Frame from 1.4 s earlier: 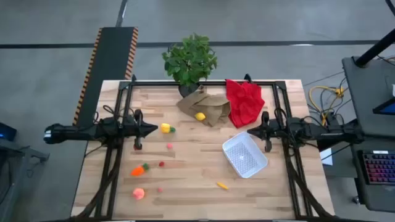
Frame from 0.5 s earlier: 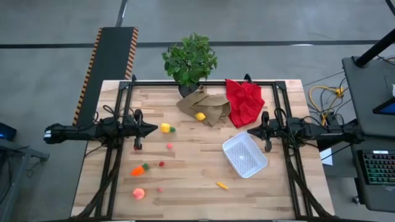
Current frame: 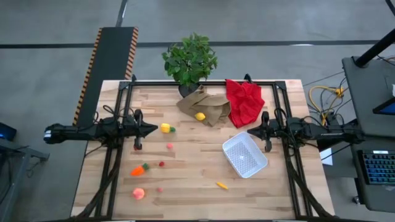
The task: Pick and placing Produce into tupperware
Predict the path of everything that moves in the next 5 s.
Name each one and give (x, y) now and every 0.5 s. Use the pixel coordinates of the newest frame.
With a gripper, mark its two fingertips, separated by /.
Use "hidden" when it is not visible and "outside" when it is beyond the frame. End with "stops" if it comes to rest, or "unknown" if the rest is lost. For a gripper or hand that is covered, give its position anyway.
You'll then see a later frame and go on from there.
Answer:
robot's left gripper: (158, 127)/(158, 127) (158, 127)/(158, 127) (158, 127)/(158, 127) (158, 127)/(158, 127) (158, 127)/(158, 127) (155, 123)/(155, 123) (152, 114)/(153, 119) (149, 109)/(150, 117) (150, 109)/(151, 117) (147, 108)/(148, 116) (147, 108)/(148, 116)
robot's right gripper: (247, 131)/(247, 131) (247, 131)/(247, 131) (247, 131)/(247, 131) (247, 131)/(247, 131) (247, 131)/(247, 131) (250, 126)/(250, 126) (254, 122)/(254, 116) (240, 132)/(239, 125) (231, 166)/(231, 158) (223, 177)/(225, 170) (223, 184)/(225, 177)

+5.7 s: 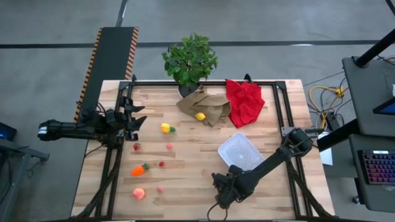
robot's right gripper: (222, 190)/(225, 183) (220, 190)/(223, 183) (218, 189)/(221, 182) (221, 195)/(222, 188) (218, 193)/(219, 185) (218, 188)/(219, 181) (221, 190)/(222, 183) (223, 190)/(224, 183) (223, 190)/(223, 187) (223, 185)/(223, 185) (232, 155)/(232, 154)

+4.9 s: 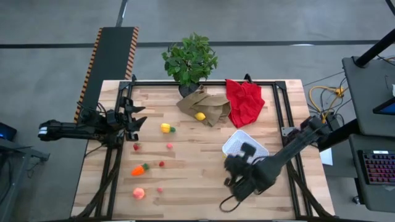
small yellow toy corn: (228, 158) hidden hidden hidden hidden hidden (246, 155) stops
robot's right gripper: (228, 160)/(228, 160) (244, 146)/(244, 146) (253, 153)/(253, 152) (253, 155)/(254, 154) (238, 150)/(245, 143) (210, 140)/(214, 131) (203, 124)/(205, 115) (197, 122)/(199, 109) (197, 122)/(198, 111) stops

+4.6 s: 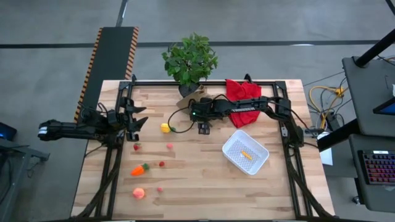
robot's right gripper: (200, 123)/(200, 113) (198, 122)/(199, 113) (198, 121)/(199, 112) (198, 124)/(199, 115) (197, 121)/(198, 113) (198, 122)/(199, 114) (199, 122)/(200, 115) (199, 121)/(200, 115) (196, 121)/(197, 115) (208, 135)/(210, 127) (231, 144)/(235, 137)

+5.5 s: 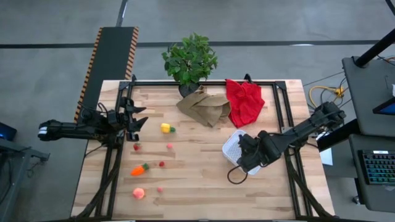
robot's right gripper: (244, 152)/(249, 146) (250, 155)/(255, 149) (250, 156)/(256, 148) (231, 150)/(237, 142) (205, 172)/(202, 161) (192, 153)/(192, 143) (183, 152)/(183, 141) (219, 143)/(219, 143) (239, 132)/(239, 132) (241, 132)/(241, 132) (244, 129)/(244, 129)

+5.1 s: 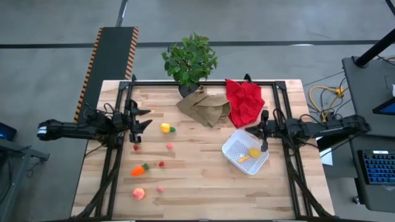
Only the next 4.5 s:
yellow toy bell pepper: (167, 128) (167, 128) (167, 128) (167, 128) (167, 128) (167, 128) (167, 128) (167, 128) (178, 126) (197, 128)
robot's left gripper: (152, 112)/(153, 120) (156, 114)/(158, 122) (161, 111)/(164, 121) (169, 111)/(172, 124) (170, 116)/(173, 128) (168, 120)/(170, 131) (168, 122)/(169, 134) (169, 123)/(169, 131) (175, 121)/(175, 128) (199, 123)/(199, 130)

